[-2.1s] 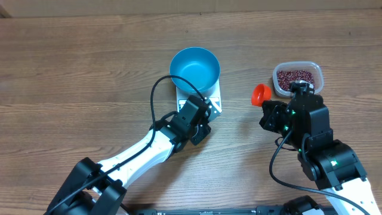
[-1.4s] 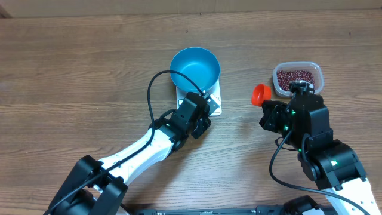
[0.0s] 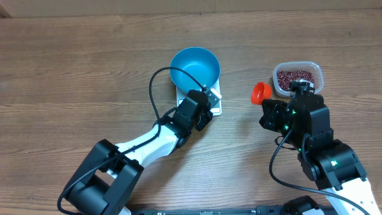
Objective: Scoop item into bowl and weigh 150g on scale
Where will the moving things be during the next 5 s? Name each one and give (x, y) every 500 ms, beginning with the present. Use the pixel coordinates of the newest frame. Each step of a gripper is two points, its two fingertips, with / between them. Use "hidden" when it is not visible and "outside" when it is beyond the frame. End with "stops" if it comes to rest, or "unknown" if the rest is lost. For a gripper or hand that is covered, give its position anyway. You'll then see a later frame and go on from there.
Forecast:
robot's left gripper: (203, 104)/(203, 104) (205, 104)/(205, 104) (201, 104)/(201, 105) (203, 102)/(203, 103) (204, 103)/(204, 103) (204, 104)/(204, 104) (204, 105)/(204, 105) (203, 105)/(203, 106) (201, 108)/(201, 108) (190, 113)/(190, 114) (155, 118)/(185, 135)

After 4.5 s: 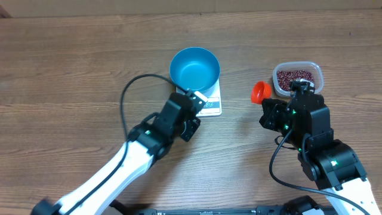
orange scoop with blue handle tip: (262, 96) (262, 96) (261, 97) (261, 97) (261, 98) (261, 98) (262, 97) (262, 97) (264, 98) (272, 96) (299, 80)
robot's left gripper: (190, 113)/(190, 114) (155, 118)/(185, 135) (137, 117)/(170, 135) (151, 103)/(182, 118) (153, 95)/(183, 111) (152, 95)/(180, 110) (153, 98)/(181, 113) stops
robot's right gripper: (267, 102)/(267, 102) (267, 103)/(267, 103) (267, 102)/(267, 102) (266, 104)/(266, 104) (266, 104)/(266, 104) (266, 104)/(266, 104) (267, 104)/(267, 104) (267, 104)/(267, 104) (267, 104)/(267, 104) (278, 105)/(278, 105) (307, 83)/(307, 83)

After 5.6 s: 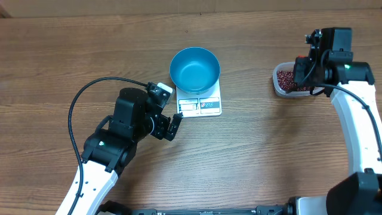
orange scoop with blue handle tip: (302, 64) (304, 76) (304, 82) (301, 81) (299, 82) (300, 82) (295, 82) (293, 81) (291, 81) (297, 80) (303, 79)
robot's right gripper: (304, 70)/(304, 70) (308, 75)/(308, 75) (311, 82)/(311, 82) (299, 87)/(299, 87) (302, 87)/(302, 87) (300, 87)/(300, 87) (295, 89)/(295, 89) (291, 92)/(291, 92) (289, 91)/(289, 91) (300, 90)/(300, 90) (304, 90)/(304, 90)

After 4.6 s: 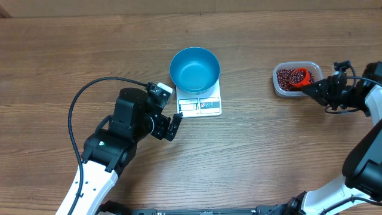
orange scoop with blue handle tip: (301, 79) (304, 79) (298, 71) (257, 69) (230, 65) (209, 62) (204, 61) (204, 59) (205, 58) (206, 56) (248, 52)
robot's right gripper: (303, 90)/(303, 90) (307, 90)/(307, 90) (306, 85)/(306, 85) (264, 83)/(264, 83) (238, 79)/(238, 79) (218, 74)/(218, 74) (214, 73)/(214, 73) (216, 72)/(216, 72) (219, 66)/(219, 66) (219, 66)/(219, 66) (255, 57)/(255, 57)

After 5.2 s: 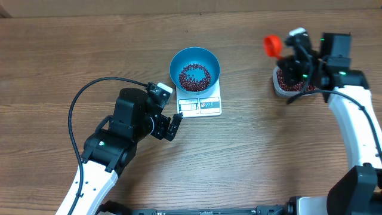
orange scoop with blue handle tip: (275, 49) (307, 66) (305, 70) (304, 73) (302, 78) (299, 85) stops
robot's right gripper: (282, 65)/(282, 65) (309, 79)/(309, 79) (306, 85)/(307, 84) (301, 87)/(308, 86) (300, 87)/(309, 86) (305, 86)/(305, 86) (286, 86)/(308, 85) (275, 77)/(292, 80) (298, 63)/(313, 83) (292, 86)/(296, 108) (291, 96)/(290, 120)

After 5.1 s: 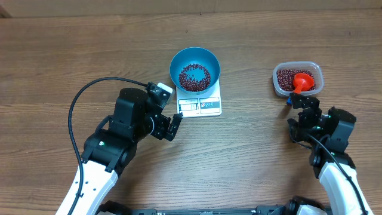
robot's right gripper: (292, 96)/(291, 119) (291, 97)/(293, 114) (290, 98)/(291, 111) (290, 102)/(290, 107) (302, 104)/(302, 108) (314, 102)/(314, 106) (316, 96)/(317, 111) (315, 94)/(315, 112) (318, 90)/(317, 106) stops

